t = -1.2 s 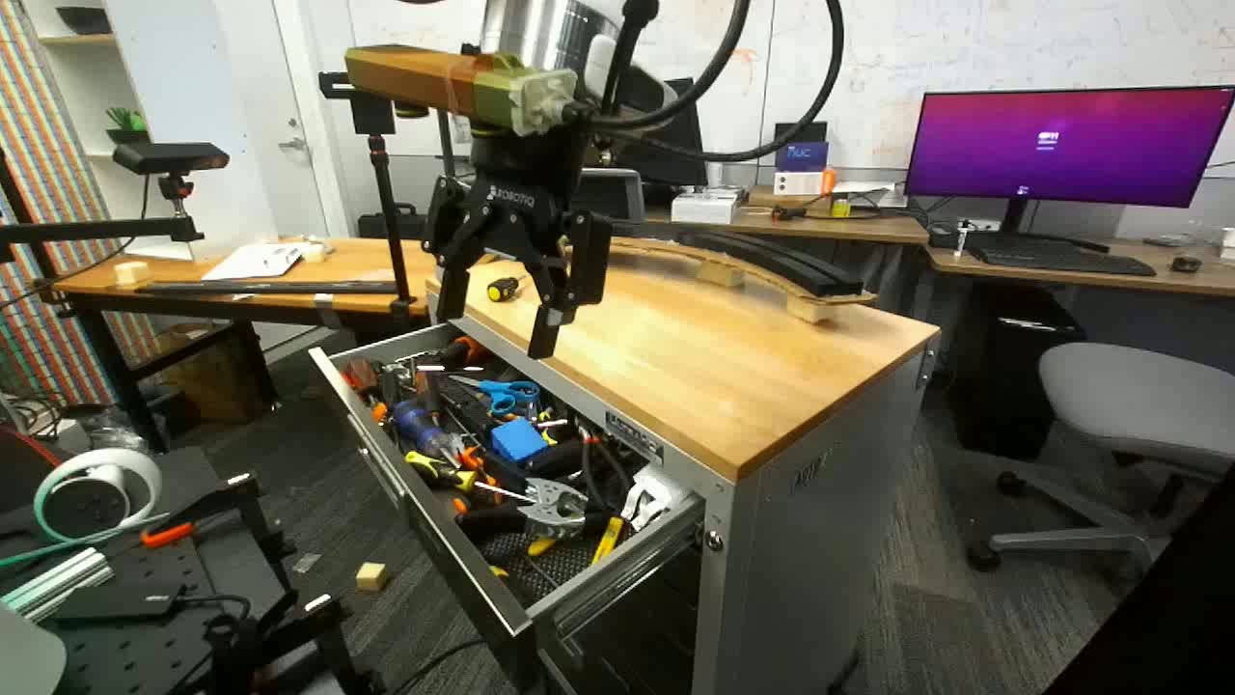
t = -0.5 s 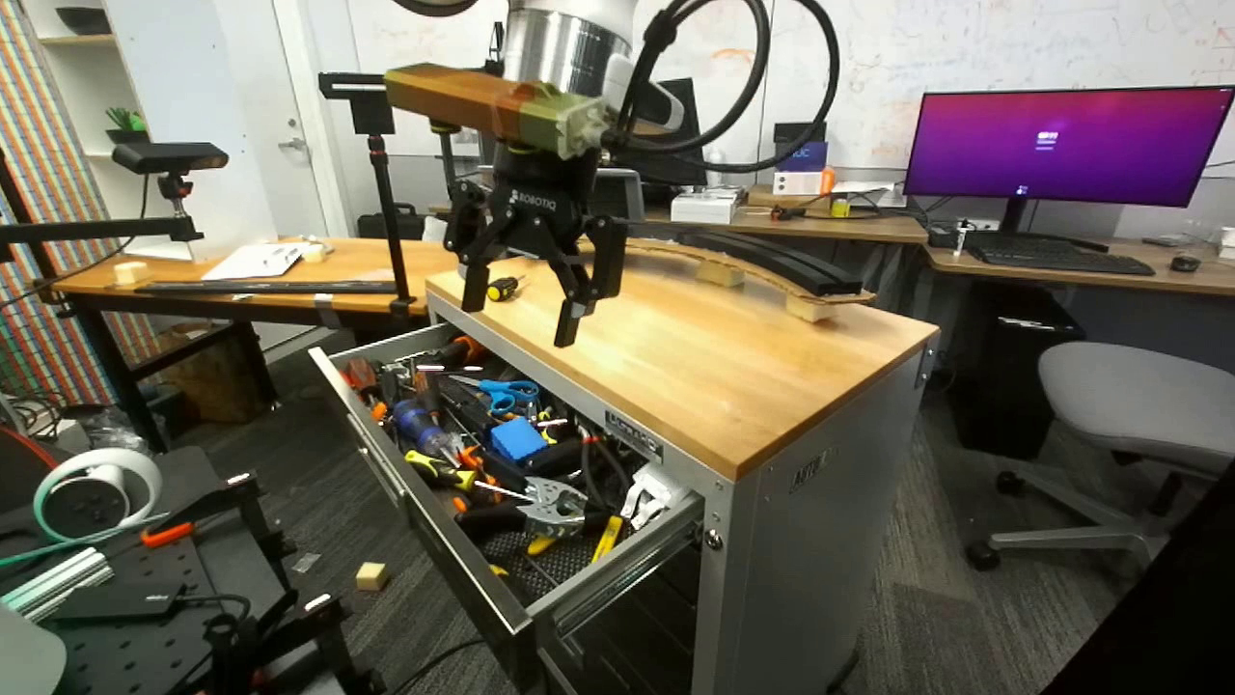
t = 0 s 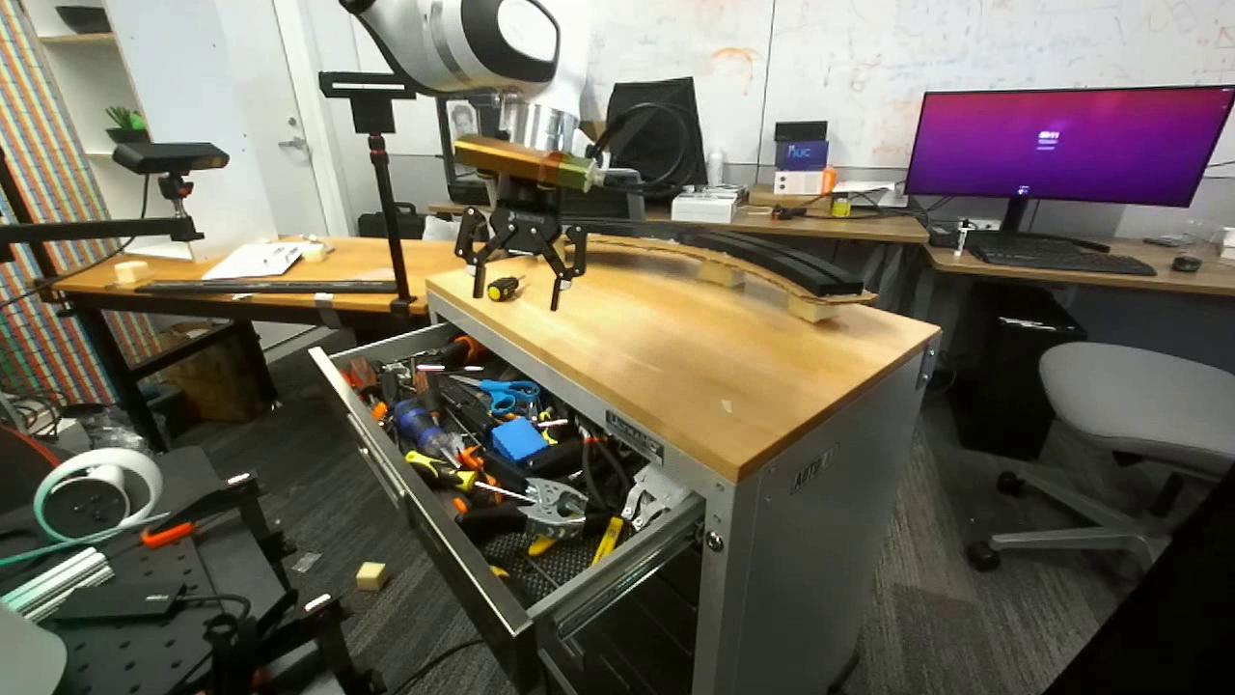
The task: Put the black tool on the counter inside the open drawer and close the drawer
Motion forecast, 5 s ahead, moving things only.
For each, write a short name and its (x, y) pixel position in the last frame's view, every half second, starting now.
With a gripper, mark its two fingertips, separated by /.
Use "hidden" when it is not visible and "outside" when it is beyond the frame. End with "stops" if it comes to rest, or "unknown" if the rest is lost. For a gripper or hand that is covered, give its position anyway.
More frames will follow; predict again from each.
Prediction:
black and yellow stubby screwdriver: (504, 290) (504, 290) (504, 290) (504, 289) (505, 292) (509, 307) (502, 319) (460, 355) hidden hidden hidden
gripper: (553, 312)/(483, 301) (532, 305)/(474, 302) (537, 300)/(484, 300) (525, 298)/(480, 298) (520, 300)/(500, 301) (524, 319)/(502, 319) (516, 329)/(494, 329) (525, 347)/(471, 344) (558, 388)/(476, 375) (512, 485)/(429, 447) (428, 549)/(376, 490)

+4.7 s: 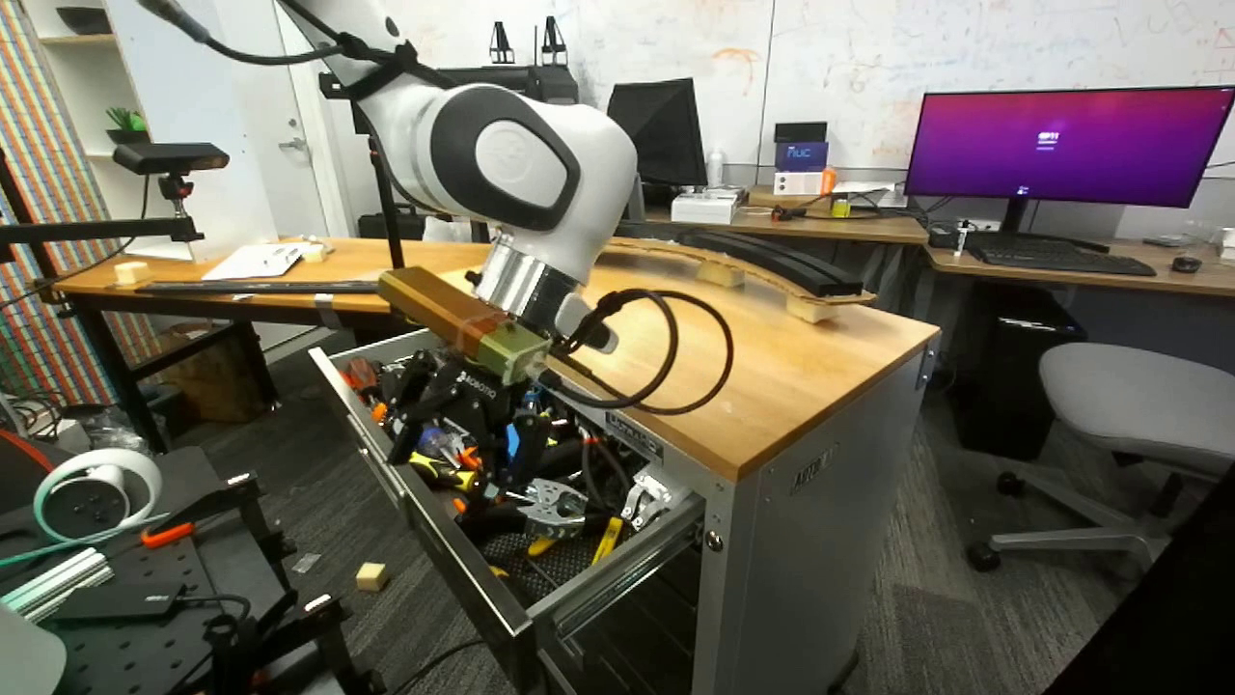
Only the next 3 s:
metal tool drawer: (500, 465) (500, 465) (520, 457) (569, 435) (618, 416) (636, 408) (637, 407)
gripper: (472, 519)/(400, 469) (396, 562)/(369, 509) (437, 536)/(433, 522) (505, 504)/(503, 502) (578, 476)/(575, 476) (609, 458)/(606, 458) (584, 446)/(554, 446)

